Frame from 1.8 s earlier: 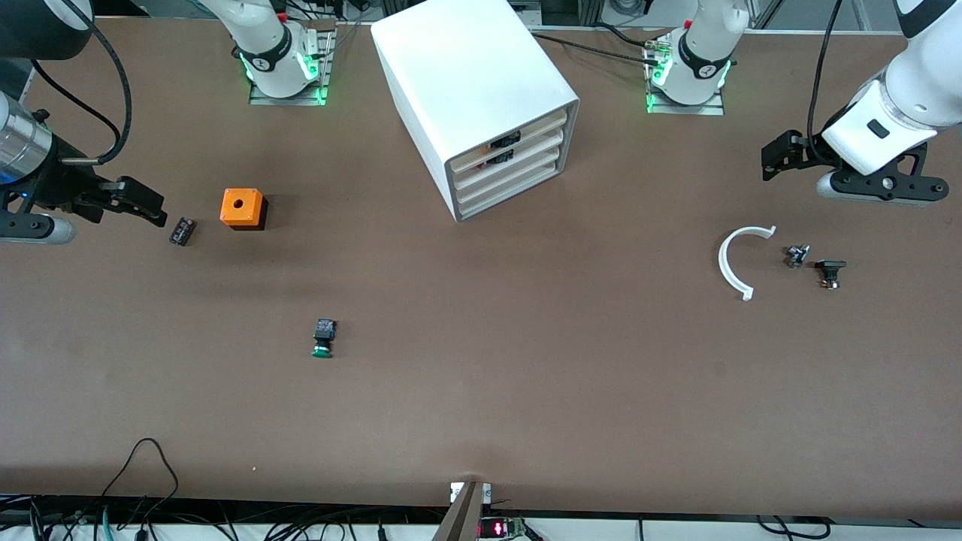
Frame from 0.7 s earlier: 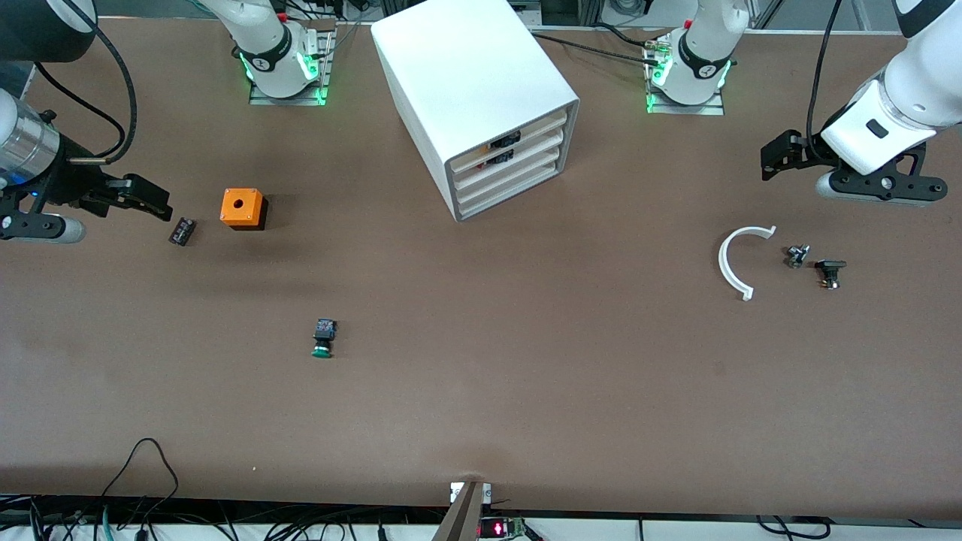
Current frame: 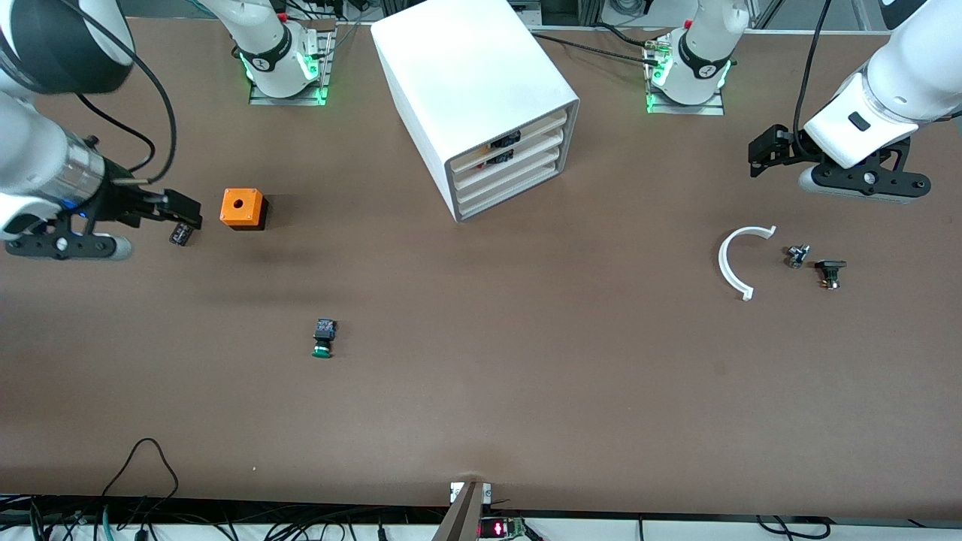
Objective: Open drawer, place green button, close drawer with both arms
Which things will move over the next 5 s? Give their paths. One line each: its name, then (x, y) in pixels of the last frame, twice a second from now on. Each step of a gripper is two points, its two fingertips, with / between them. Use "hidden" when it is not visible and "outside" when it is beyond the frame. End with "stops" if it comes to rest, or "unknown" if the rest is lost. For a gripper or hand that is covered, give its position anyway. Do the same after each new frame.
green push button: (323, 338) (323, 338) (323, 338) (323, 338) (323, 338) (323, 338) (323, 338) (323, 338) (316, 334) (333, 326) (369, 315)
white drawer: (487, 153) (487, 153) (487, 153) (487, 153) (487, 153) (487, 153) (487, 153) (487, 153) (487, 153) (490, 157) (507, 179)
robot's left gripper: (753, 172)/(814, 179) (753, 170)/(813, 177) (692, 131)/(738, 144) (620, 175)/(649, 194) (545, 203)/(563, 227) (534, 193)/(542, 211) (526, 179)/(531, 194) (519, 172)/(523, 183) (513, 165)/(514, 170) (517, 176)/(518, 178) (538, 209)/(539, 211)
robot's right gripper: (140, 222)/(196, 223) (185, 257)/(238, 256) (227, 293)/(276, 292) (258, 312)/(303, 312) (282, 321)/(322, 321) (302, 330)/(341, 331) (310, 332)/(342, 333) (317, 334)/(334, 335) (309, 327)/(326, 329) (330, 314)/(347, 320) (355, 308)/(372, 318)

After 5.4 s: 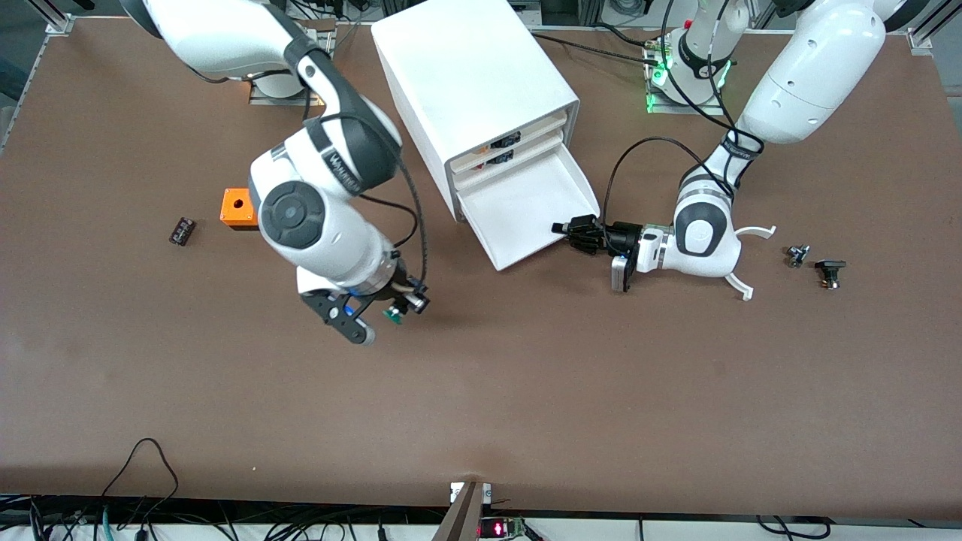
green push button: (401, 305) (467, 273) (512, 249) (526, 238) (532, 238) stops
robot's left gripper: (551, 229)/(552, 231) (556, 232)/(559, 243) (572, 225)/(586, 236) (608, 225)/(636, 235) (654, 238)/(696, 246) (685, 248)/(732, 258) (682, 263)/(728, 271) (677, 268)/(724, 267) (669, 264)/(715, 263) (658, 271)/(704, 265) (588, 276)/(627, 264)
robot's right gripper: (402, 290)/(418, 302) (482, 257)/(496, 271) (517, 235)/(529, 249) (528, 226)/(538, 240) (538, 229)/(545, 243) (535, 223)/(548, 250) (507, 245)/(528, 279) (413, 282)/(446, 313) (311, 306)/(352, 330) (229, 300)/(277, 314) (166, 283)/(219, 288)

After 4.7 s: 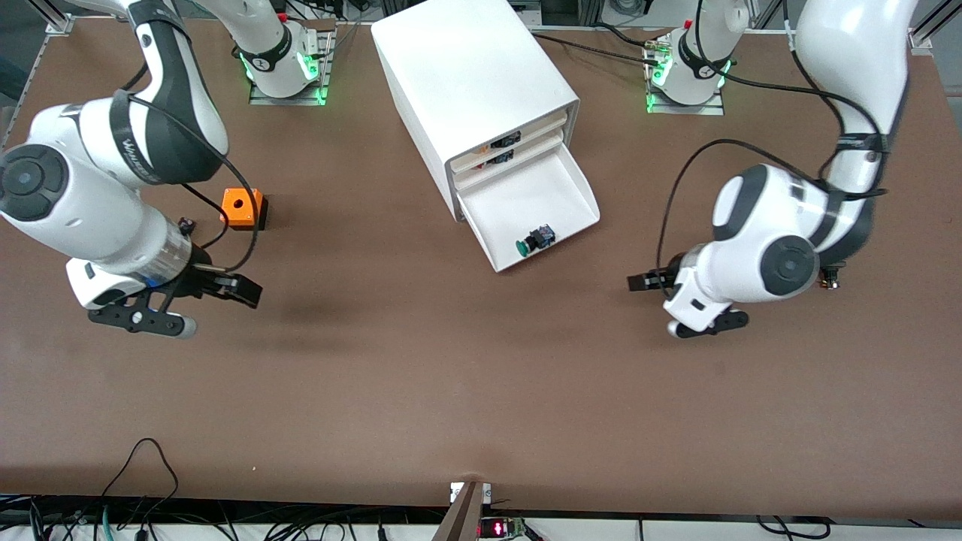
green push button: (535, 240) (535, 240) (535, 240) (535, 240) (534, 240) (526, 227) (502, 188) (496, 179) stops
white drawer: (523, 200) (523, 200) (523, 200) (523, 200) (522, 199) (515, 189) (492, 160) (487, 153) stops
robot's left gripper: (635, 281)/(677, 273) (575, 272)/(613, 260) (575, 279)/(611, 265) (562, 272)/(597, 256) (547, 263)/(582, 247) (531, 243)/(566, 228) (508, 202)/(545, 191) (502, 191)/(539, 180) (540, 228)/(581, 219) (611, 237)/(660, 235) (696, 224)/(753, 231)
robot's right gripper: (204, 293)/(254, 303) (145, 272)/(199, 278) (123, 257)/(178, 264) (114, 240)/(170, 246) (115, 230)/(171, 237) (111, 227)/(167, 234) stops

